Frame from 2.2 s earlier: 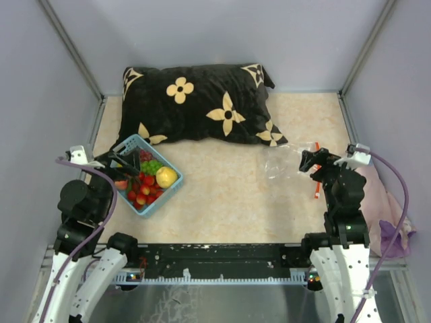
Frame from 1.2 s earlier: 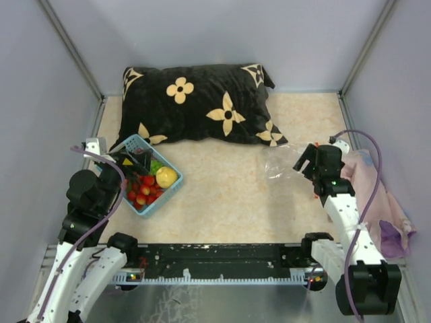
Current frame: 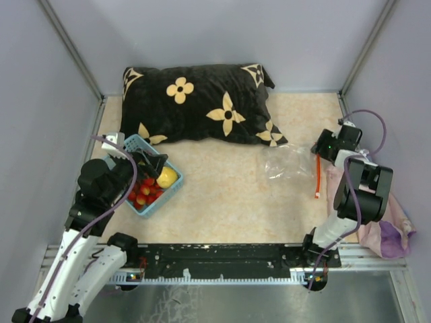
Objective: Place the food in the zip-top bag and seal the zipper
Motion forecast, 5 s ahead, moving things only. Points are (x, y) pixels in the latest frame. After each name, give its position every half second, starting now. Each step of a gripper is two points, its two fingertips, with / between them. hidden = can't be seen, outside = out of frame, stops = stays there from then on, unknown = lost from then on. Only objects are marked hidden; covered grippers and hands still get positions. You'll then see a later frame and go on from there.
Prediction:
clear zip-top bag with orange zipper: (291, 169) (288, 168) (276, 164) (258, 168) (242, 167) (236, 168) (227, 171) (223, 175) (220, 178) (218, 180) (219, 183)
robot's left gripper: (146, 152)/(166, 154) (153, 154)/(172, 157) (166, 156)/(182, 158) (191, 163)/(205, 165) (215, 170)/(230, 174) (219, 184)/(234, 186) (213, 178)/(229, 180) (225, 172)/(240, 176) (227, 172)/(242, 174) (227, 171)/(238, 172) (228, 170)/(235, 170)
robot's right gripper: (312, 149)/(323, 154) (310, 150)/(310, 150) (291, 134)/(292, 135) (271, 137)/(271, 137) (250, 137)/(251, 137) (242, 141)/(242, 141) (242, 144)/(243, 144) (236, 148)/(237, 149) (232, 150)/(234, 150) stops

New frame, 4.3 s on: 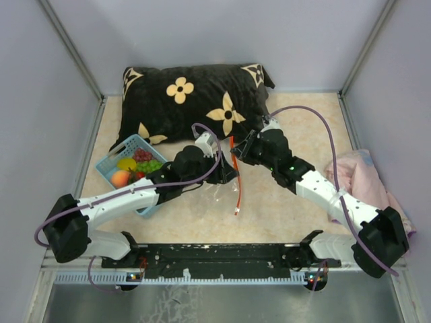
clear zip-top bag with orange zipper: (218, 179) (219, 182) (219, 185) (226, 188) stops
robot's left gripper: (228, 171)/(238, 172) (227, 170)/(237, 171) (225, 169)/(232, 170) (209, 178)/(219, 178) (202, 186)/(213, 186) (201, 191)/(211, 191) stops
robot's right gripper: (232, 150)/(233, 150) (231, 150)/(233, 150) (228, 152)/(229, 153) (243, 160)/(251, 162) (245, 180)/(256, 182) (240, 177)/(249, 178) (239, 179)/(248, 179) (237, 177)/(245, 176) (237, 174)/(245, 174) (236, 173)/(244, 173) (234, 177)/(240, 177)

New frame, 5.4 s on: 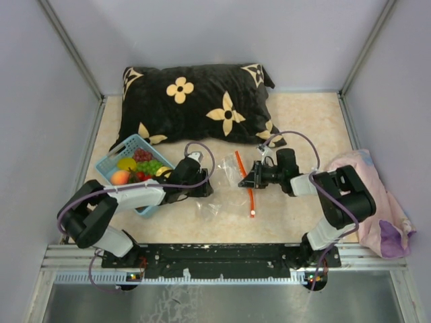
clear zip-top bag with orange zipper: (226, 187) (228, 168) (226, 159) (219, 165) (217, 173) (213, 177) (209, 178) (210, 179) (215, 177) (214, 167) (206, 164)
robot's left gripper: (202, 190)/(212, 190) (202, 165)/(218, 164) (204, 145)/(220, 142) (207, 145)/(222, 140) (204, 154)/(213, 152) (204, 155)/(204, 155) (202, 154)/(202, 154) (201, 156)/(201, 156) (197, 162)/(197, 162) (186, 169)/(186, 169) (180, 171)/(195, 165)
robot's right gripper: (239, 184)/(240, 184) (238, 157)/(238, 157) (234, 154)/(234, 154) (225, 159)/(225, 158) (219, 162)/(219, 161) (211, 167)/(214, 164) (207, 162)/(219, 151) (216, 172)/(228, 164) (231, 162)/(231, 162) (237, 149)/(237, 149) (220, 154)/(220, 154)

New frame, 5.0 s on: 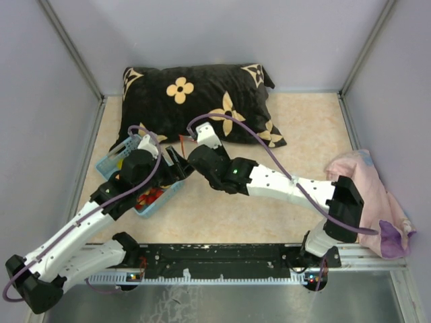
clear zip-top bag with orange zipper: (205, 164) (199, 164) (201, 166) (201, 165) (199, 166) (199, 169) (197, 172) (197, 172) (199, 174) (209, 166) (210, 168)
robot's left gripper: (180, 171)/(196, 165) (186, 177)/(197, 168) (186, 182)/(192, 179) (181, 184)/(184, 183) (176, 182)/(184, 178) (187, 175)/(187, 175) (186, 171)/(186, 171) (178, 178)/(178, 178) (168, 176)/(174, 175) (155, 172)/(174, 167) (151, 169)/(172, 166)
robot's right gripper: (219, 154)/(219, 154) (212, 157)/(212, 157) (221, 153)/(222, 153) (220, 152)/(221, 152) (217, 153)/(217, 153) (208, 158)/(211, 157) (191, 157)/(202, 148) (211, 148)/(212, 147) (218, 149)/(218, 149) (229, 142)/(230, 142) (229, 142)/(229, 142)

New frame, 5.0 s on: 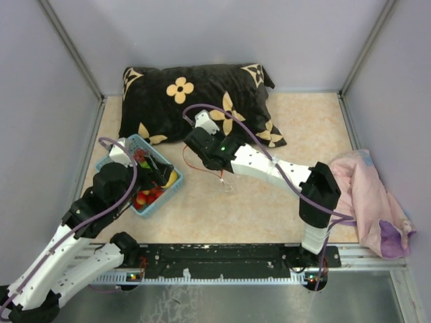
yellow pear: (166, 177) (166, 177) (166, 177) (166, 177) (166, 177) (166, 177) (164, 174) (163, 160) (171, 149) (183, 144) (183, 156)
robot's left gripper: (151, 169)/(172, 166) (141, 173)/(163, 164) (134, 166)/(153, 156) (155, 175)/(172, 167) (153, 178)/(171, 172) (160, 180)/(176, 174) (159, 175)/(173, 170) (154, 162)/(167, 157) (163, 145)/(173, 140) (179, 145)/(190, 141) (173, 166)/(187, 160)
robot's right gripper: (229, 142)/(229, 142) (232, 140)/(232, 140) (235, 143)/(235, 143) (233, 143)/(233, 142) (232, 143)/(232, 143) (233, 146)/(233, 146) (233, 146)/(233, 146) (230, 148)/(230, 148) (221, 148)/(221, 147) (222, 150)/(222, 150) (214, 145)/(214, 145)

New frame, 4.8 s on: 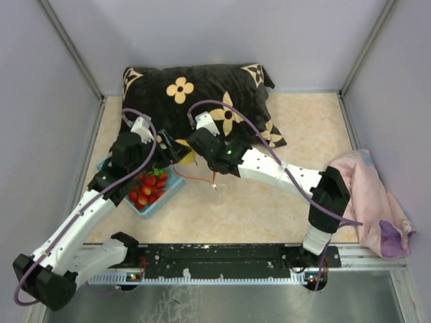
yellow pear: (184, 151) (182, 163) (191, 160) (195, 171) (199, 182) (199, 183) (200, 184) (200, 184) (201, 184) (203, 184) (211, 180)
robot's left gripper: (176, 153)/(189, 148) (175, 164)/(189, 159) (183, 160)/(197, 156) (178, 163)/(193, 158) (174, 165)/(191, 159) (161, 170)/(180, 164) (167, 173)/(185, 168) (177, 169)/(177, 169) (178, 166)/(178, 166) (178, 164)/(178, 164) (173, 161)/(176, 161)
robot's right gripper: (217, 150)/(217, 150) (210, 147)/(210, 147) (201, 152)/(201, 152) (199, 159)/(200, 159) (195, 164)/(195, 164) (199, 161)/(199, 161) (199, 162)/(200, 162) (201, 163)/(206, 161) (197, 153)/(209, 147) (209, 149)/(211, 147) (218, 145)/(219, 144)

